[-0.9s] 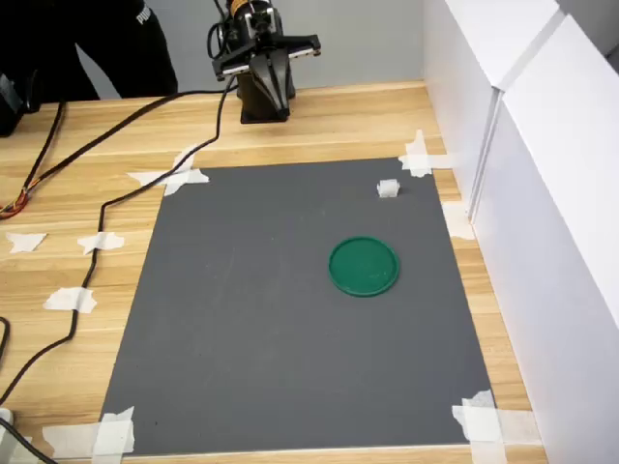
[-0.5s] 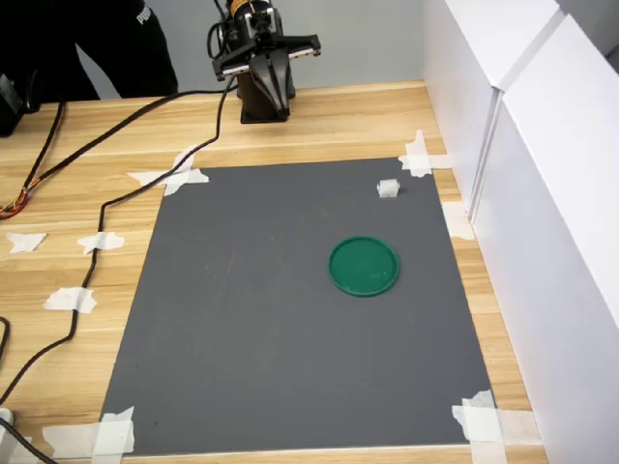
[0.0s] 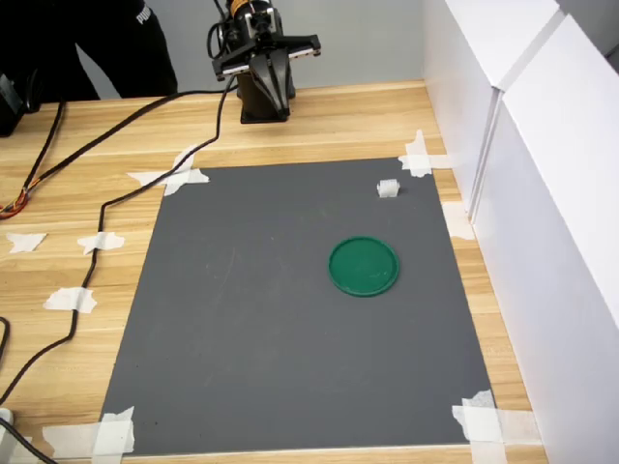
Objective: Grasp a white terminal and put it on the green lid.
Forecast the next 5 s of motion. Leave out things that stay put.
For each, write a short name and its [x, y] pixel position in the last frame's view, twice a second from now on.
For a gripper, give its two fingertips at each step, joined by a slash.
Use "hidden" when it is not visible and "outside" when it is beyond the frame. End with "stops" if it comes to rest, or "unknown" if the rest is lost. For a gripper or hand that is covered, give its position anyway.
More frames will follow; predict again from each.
gripper: [285, 114]/[285, 114] [286, 104]/[286, 104] [283, 86]/[283, 86] [293, 53]/[293, 53] [305, 65]/[285, 83] [341, 62]/[326, 97] [361, 81]/[361, 117] [376, 121]/[383, 155] [388, 152]/[392, 187] [393, 161]/[391, 198] [394, 169]/[391, 201]

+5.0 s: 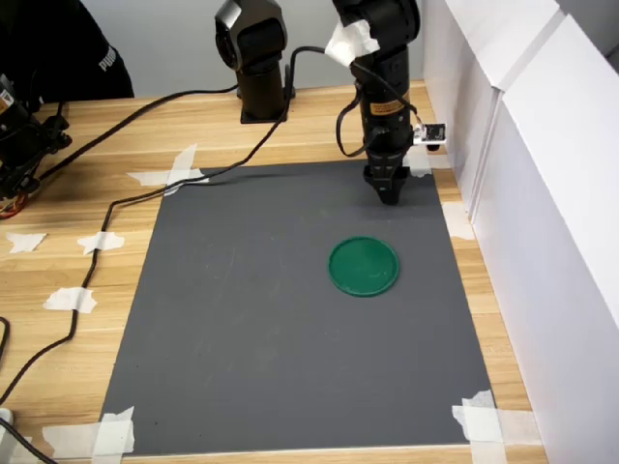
white terminal: hidden hidden hidden [380, 177] [351, 223] [362, 252] [359, 259] stops
gripper: [394, 169]/[391, 201] [391, 181]/[389, 191] [387, 179]/[385, 184] [383, 171]/[381, 176] [355, 227]/[351, 233] [364, 247]/[361, 254] [377, 229]/[360, 263] [378, 138]/[360, 150] [265, 102]/[265, 102] [231, 97]/[231, 97] [243, 72]/[243, 72]

